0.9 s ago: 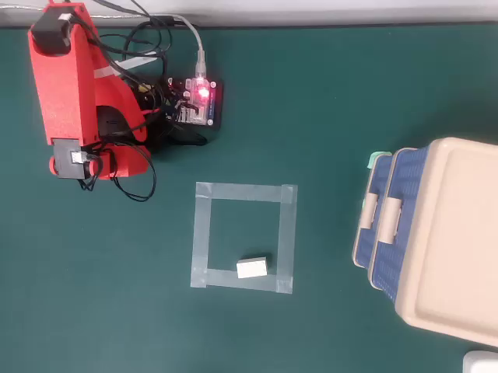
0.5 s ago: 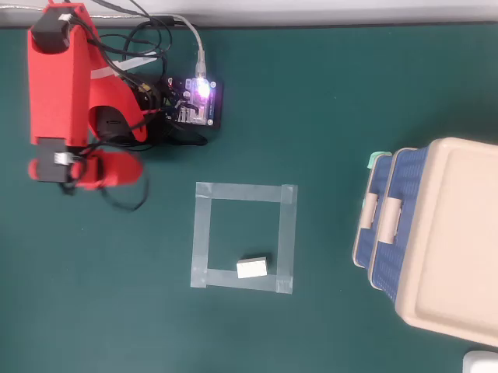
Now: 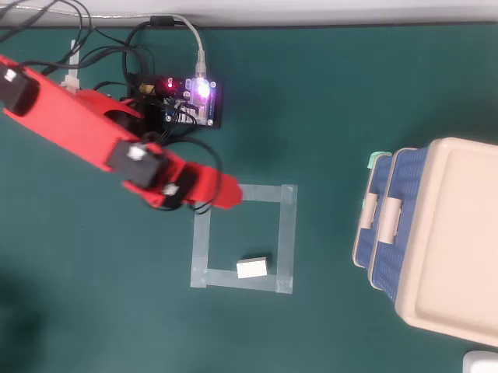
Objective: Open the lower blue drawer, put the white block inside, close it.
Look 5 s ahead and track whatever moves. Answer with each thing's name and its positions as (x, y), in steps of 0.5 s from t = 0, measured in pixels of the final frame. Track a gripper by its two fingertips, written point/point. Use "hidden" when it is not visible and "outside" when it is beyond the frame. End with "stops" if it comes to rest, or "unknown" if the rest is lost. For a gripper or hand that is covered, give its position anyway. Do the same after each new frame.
white block: (251, 267) (251, 267) (251, 267) (251, 267) (251, 267) (251, 267) (251, 267) (251, 267) (251, 265) (232, 273) (331, 228)
blue drawer with beige handle: (406, 218) (406, 218) (406, 218) (399, 217) (364, 211) (348, 207) stops
gripper: (215, 197)/(235, 199) (290, 195)/(299, 189) (351, 199)/(359, 200) (371, 202)/(379, 203) (344, 198)/(348, 199) (285, 185)/(295, 191) (238, 261)/(247, 287) (250, 263)/(255, 286) (248, 259)/(250, 267) (235, 266)/(238, 274) (329, 221)/(334, 228)

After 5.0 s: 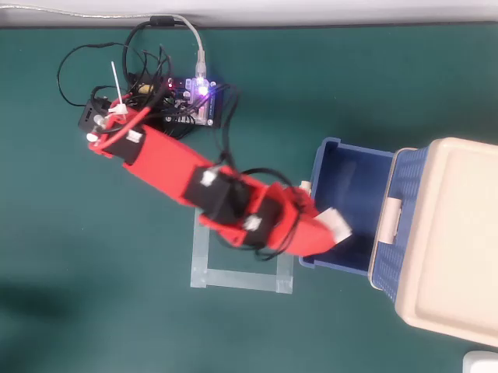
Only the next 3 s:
blue drawer with beige handle: (347, 207) (347, 207) (372, 212) (396, 216) (406, 218) stops
gripper: (329, 221)/(334, 228) (312, 200)/(328, 220) (282, 202)/(307, 202) (341, 203)/(367, 200) (109, 224)/(134, 231) (125, 165)/(147, 162) (125, 163)/(147, 160)

